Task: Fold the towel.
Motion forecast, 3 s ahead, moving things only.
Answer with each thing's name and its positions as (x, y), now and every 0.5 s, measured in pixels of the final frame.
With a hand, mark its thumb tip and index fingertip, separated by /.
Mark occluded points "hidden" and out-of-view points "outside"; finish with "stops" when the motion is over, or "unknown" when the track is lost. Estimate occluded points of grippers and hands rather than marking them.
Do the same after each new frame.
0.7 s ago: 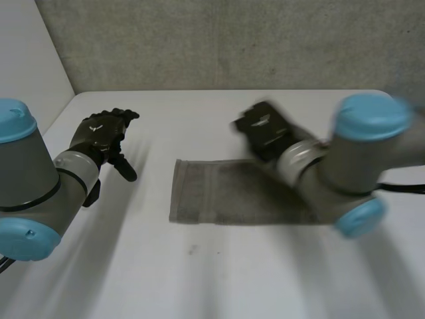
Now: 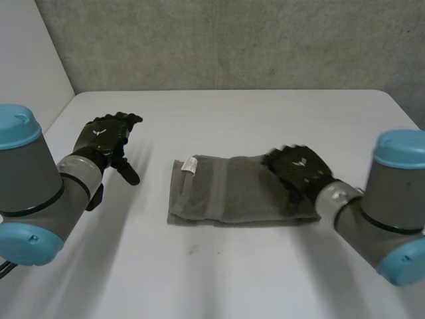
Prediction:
gray towel: (242, 190) (232, 191) (223, 190) (219, 190) (219, 190) (217, 191) (214, 192)
left hand: (136, 183)/(142, 120) (144, 181)/(150, 116) (166, 184)/(170, 121) (194, 184)/(198, 124) (224, 183)/(230, 126) (199, 180)/(201, 121) (170, 166)/(170, 101)
right hand: (287, 201)/(263, 163) (292, 178)/(277, 157) (252, 188)/(234, 142) (252, 191)/(237, 135) (280, 188)/(270, 134) (266, 178)/(251, 121) (256, 156)/(238, 93)

